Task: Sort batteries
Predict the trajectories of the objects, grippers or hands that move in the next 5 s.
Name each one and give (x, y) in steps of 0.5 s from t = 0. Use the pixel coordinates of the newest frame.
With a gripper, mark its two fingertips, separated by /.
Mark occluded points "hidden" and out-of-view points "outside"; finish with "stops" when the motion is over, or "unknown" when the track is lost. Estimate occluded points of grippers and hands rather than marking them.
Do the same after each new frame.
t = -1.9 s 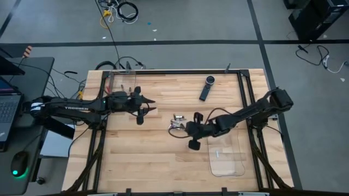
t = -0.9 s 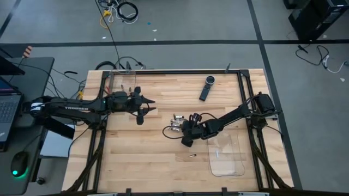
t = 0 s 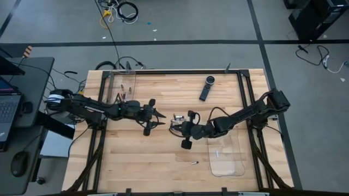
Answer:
black and copper battery: (171, 126) (167, 121) (167, 121) (167, 121) (167, 120) (167, 120) (168, 118) (156, 101) hidden hidden hidden
robot's left gripper: (166, 118)/(166, 123) (168, 120)/(167, 125) (168, 118)/(168, 123) (168, 117)/(168, 123) (168, 117)/(168, 122) (168, 118)/(168, 121) (168, 117)/(168, 119) (155, 99)/(155, 101) (130, 74)/(131, 75) (124, 80)/(125, 80) (123, 79)/(124, 79)
robot's right gripper: (175, 127)/(175, 126) (170, 122)/(170, 121) (170, 122)/(170, 121) (170, 122)/(170, 121) (170, 122)/(170, 121) (170, 122)/(170, 121) (169, 122)/(170, 119) (174, 119)/(175, 117) stops

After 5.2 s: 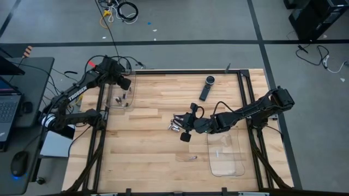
robot's left gripper: (123, 79)/(124, 79) (123, 79)/(124, 79) (123, 79)/(124, 80) (124, 79)/(126, 81) (125, 73)/(128, 75) (140, 83)/(141, 86) stops
robot's right gripper: (175, 119)/(175, 117) (175, 119)/(175, 117) (175, 119)/(175, 117) (175, 119)/(175, 117) (174, 117)/(175, 114) (173, 107)/(174, 105) (169, 106)/(170, 105) (170, 113)/(172, 112) (172, 112)/(175, 109) stops

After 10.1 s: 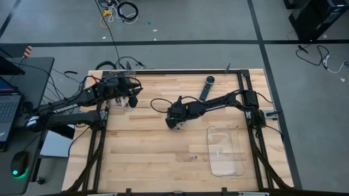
large silver battery: (175, 129) (175, 129) (175, 129) (175, 129) (175, 129) hidden hidden hidden (171, 142) (170, 146) (167, 154)
slim silver battery: (176, 127) (176, 127) (176, 127) (176, 127) (176, 127) hidden hidden hidden (172, 138) (171, 143) (169, 149)
robot's left gripper: (141, 85)/(143, 88) (141, 85)/(143, 88) (141, 85)/(143, 88) (141, 85)/(143, 88) (141, 86)/(143, 89) (142, 86)/(143, 89) (142, 89)/(144, 92) (142, 89)/(144, 92) (144, 91)/(145, 95) (148, 99)/(148, 103) (152, 126)/(151, 130)
robot's right gripper: (176, 118)/(178, 117) (174, 117)/(176, 115) (174, 116)/(176, 114) (176, 115)/(176, 115) (168, 113)/(168, 113) (167, 122)/(167, 122) (168, 122)/(169, 117) (169, 121)/(170, 118) (168, 118)/(168, 118) (165, 119)/(165, 119) (164, 134)/(164, 131)

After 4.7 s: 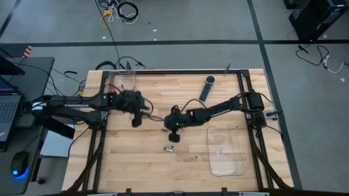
large silver battery: (168, 150) (166, 157) (164, 162) (162, 167) (160, 172) stops
slim silver battery: (170, 146) (168, 151) stops
black and copper battery: (165, 130) (161, 138) (161, 141) (160, 143) (159, 145) (157, 141) (156, 136) (160, 127) (158, 115) (152, 102) hidden
robot's left gripper: (150, 110)/(150, 114) (153, 131)/(152, 134) (155, 140)/(154, 144) (159, 144)/(157, 150) (158, 145)/(157, 147) (157, 145)/(157, 146) (155, 138)/(155, 138) (159, 126)/(159, 126) (158, 117)/(158, 117) (150, 103)/(150, 103) (124, 95)/(124, 96)
robot's right gripper: (165, 127)/(165, 127) (164, 133)/(165, 130) (164, 134)/(165, 130) (164, 136)/(164, 133) (164, 136)/(164, 133) (164, 136)/(165, 133) (164, 134)/(165, 130) (168, 130)/(169, 127) (169, 128)/(170, 125) (174, 123)/(174, 120) (174, 122)/(175, 118)

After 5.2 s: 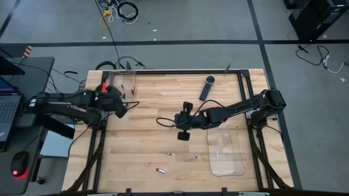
robot's left gripper: (120, 98)/(120, 98) (115, 103)/(115, 103) (114, 102)/(114, 102) (114, 102)/(115, 103) (115, 100)/(116, 101) (117, 96)/(120, 99) (140, 97)/(141, 100) (148, 101)/(149, 105) stops
robot's right gripper: (174, 121)/(175, 118) (174, 121)/(174, 117) (173, 121)/(174, 117) (173, 121)/(174, 117) (173, 121)/(174, 117) (173, 121)/(174, 117) (178, 121)/(179, 118) (181, 115)/(184, 113) stops

